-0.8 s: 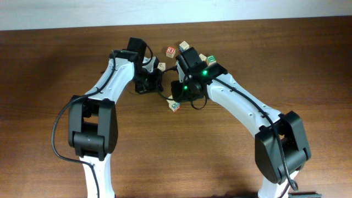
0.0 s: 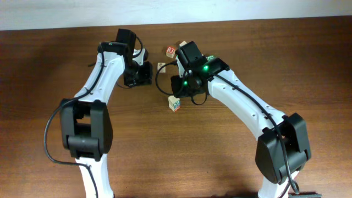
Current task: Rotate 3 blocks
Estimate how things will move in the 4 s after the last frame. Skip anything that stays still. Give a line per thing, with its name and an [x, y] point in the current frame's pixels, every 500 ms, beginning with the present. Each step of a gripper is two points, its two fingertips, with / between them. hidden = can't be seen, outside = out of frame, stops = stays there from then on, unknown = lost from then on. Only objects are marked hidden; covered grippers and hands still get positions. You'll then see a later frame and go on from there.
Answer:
robot's left gripper: [151, 82]/[151, 82] [132, 65]/[132, 65] [102, 68]/[132, 66] [101, 68]/[132, 66] [101, 68]/[132, 66] [101, 68]/[132, 66] [101, 68]/[132, 66] [97, 64]/[128, 62] [76, 103]/[110, 101]
robot's right gripper: [176, 91]/[178, 91] [204, 73]/[208, 73] [265, 82]/[299, 89] [271, 94]/[307, 101] [260, 96]/[292, 96] [248, 118]/[276, 117] stops

